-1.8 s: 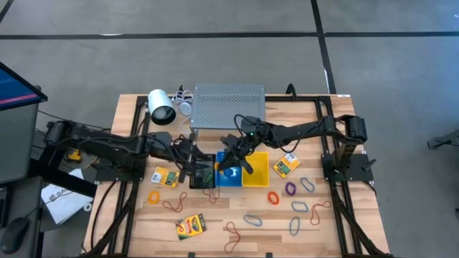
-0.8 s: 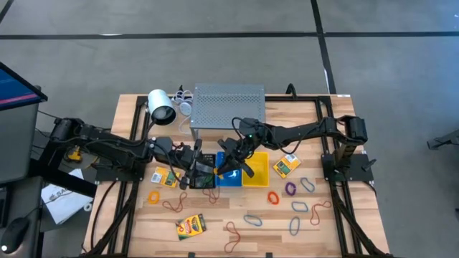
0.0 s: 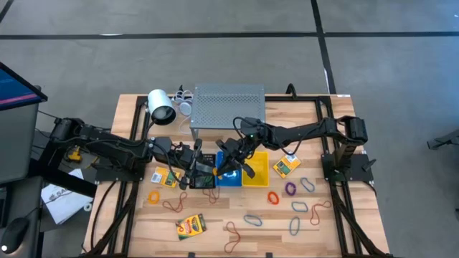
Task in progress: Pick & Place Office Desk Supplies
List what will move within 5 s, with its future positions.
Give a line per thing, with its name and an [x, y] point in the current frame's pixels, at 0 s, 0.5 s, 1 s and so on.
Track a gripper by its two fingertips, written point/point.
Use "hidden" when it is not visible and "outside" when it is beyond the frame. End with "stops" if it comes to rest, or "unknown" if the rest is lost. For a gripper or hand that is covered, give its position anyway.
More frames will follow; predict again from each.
yellow hair tie: [217, 173] [217, 173] [216, 174] [215, 175] [212, 170] [199, 164] [194, 163] [189, 162] [194, 164] [199, 166] [200, 166]
robot's left gripper: [216, 168]/[214, 175] [216, 168]/[214, 174] [215, 170]/[215, 171] [215, 171]/[215, 171] [213, 165]/[213, 166] [199, 159]/[199, 160] [190, 156]/[190, 157] [189, 157]/[189, 158] [194, 159]/[194, 160] [200, 162]/[200, 162] [200, 162]/[200, 162]
robot's right gripper: [216, 175]/[216, 175] [216, 174]/[216, 174] [216, 174]/[216, 174] [220, 179]/[215, 173] [223, 173]/[215, 164] [238, 156]/[234, 144] [265, 152]/[261, 139] [278, 159]/[273, 146] [281, 165]/[275, 152] [286, 163]/[280, 149] [292, 164]/[287, 151]

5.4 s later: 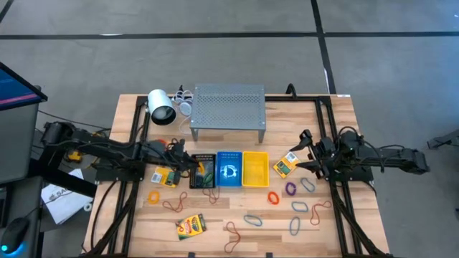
yellow hair tie: [201, 168] [207, 172] [208, 176] stops
robot's left gripper: [201, 164]/[201, 165] [207, 168]/[207, 169] [207, 172]/[207, 173] [206, 172]/[206, 174] [206, 172]/[206, 174] [207, 168]/[208, 173] [208, 163]/[208, 169] [200, 159]/[200, 165] [199, 159]/[199, 165] [202, 155]/[202, 161] [203, 151]/[203, 158]
robot's right gripper: [295, 164]/[290, 150] [295, 164]/[290, 151] [294, 164]/[289, 151] [294, 164]/[289, 151] [294, 165]/[288, 151] [293, 165]/[288, 152] [293, 165]/[288, 152] [294, 165]/[288, 152] [297, 163]/[291, 150] [295, 154]/[291, 140] [274, 154]/[272, 141]

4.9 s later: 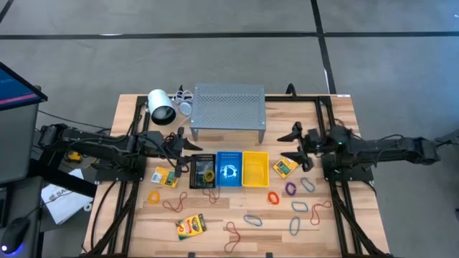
blue rubber band: [307, 185] [307, 185] [307, 185] hidden hidden hidden hidden hidden hidden [288, 191] [274, 193]
robot's left gripper: [203, 150]/[203, 157] [203, 152]/[203, 159] [203, 155]/[202, 162] [203, 155]/[202, 162] [203, 155]/[202, 162] [202, 155]/[202, 162] [202, 155]/[202, 162] [202, 155]/[202, 162] [202, 156]/[202, 162] [202, 156]/[202, 162] [203, 164]/[201, 171]
robot's right gripper: [279, 153]/[276, 140] [269, 172]/[265, 160] [284, 184]/[287, 175] [299, 190]/[307, 182] [300, 193]/[308, 185] [299, 194]/[307, 186] [300, 195]/[307, 189] [303, 195]/[305, 193] [301, 197]/[301, 197] [289, 197]/[289, 197] [274, 198]/[274, 198]

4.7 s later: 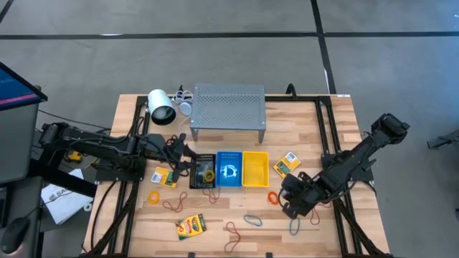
blue rubber band: [284, 192] [268, 193] [255, 183] [246, 183] [236, 183] [232, 180] [231, 175] [230, 170] stops
robot's left gripper: [202, 159]/[201, 166] [206, 169]/[204, 175] [215, 172]/[213, 179] [217, 169]/[214, 176] [216, 171]/[213, 178] [216, 171]/[214, 178] [216, 170]/[214, 177] [217, 168]/[215, 175] [211, 163]/[209, 171] stops
robot's right gripper: [284, 198]/[284, 198] [268, 197]/[268, 197] [255, 187]/[255, 187] [244, 183]/[244, 183] [234, 191]/[234, 191] [227, 181]/[227, 181] [227, 172]/[227, 172] [229, 168]/[229, 168] [226, 172]/[226, 172] [225, 176]/[225, 176] [228, 177]/[228, 176]

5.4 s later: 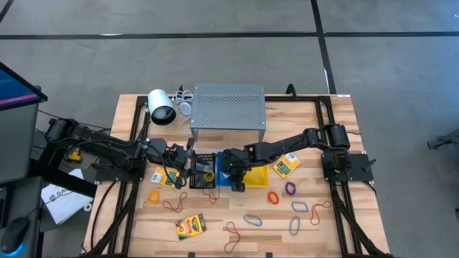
robot's left gripper: [210, 165]/[208, 172] [210, 166]/[208, 173] [209, 166]/[207, 173] [197, 157]/[196, 165] [188, 151]/[188, 158] [186, 154]/[187, 160] [180, 156]/[182, 161] [178, 160]/[180, 165] [179, 162]/[182, 167] stops
robot's right gripper: [228, 179]/[228, 174] [228, 175]/[228, 167] [230, 174]/[230, 166] [234, 164]/[232, 155] [252, 169]/[250, 159] [267, 187]/[264, 178] [262, 189]/[260, 180] stops

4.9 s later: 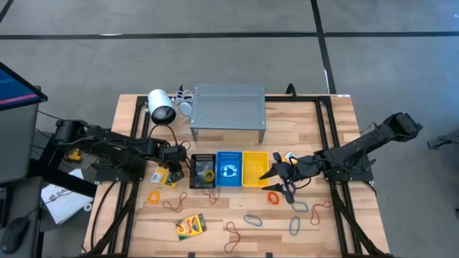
robot's left gripper: [178, 164]/[180, 169] [180, 167]/[180, 167] [182, 167]/[182, 167] [184, 162]/[184, 162] [184, 160]/[184, 160] [194, 160]/[194, 160] [207, 167]/[207, 167] [210, 169]/[210, 169] [211, 167]/[211, 167] [214, 167]/[214, 167] [217, 166]/[217, 166]
robot's right gripper: [262, 189]/[260, 180] [262, 189]/[260, 180] [262, 189]/[260, 180] [262, 189]/[260, 180] [259, 184]/[258, 175] [249, 179]/[247, 169] [230, 174]/[228, 161] [218, 173]/[217, 160] stops

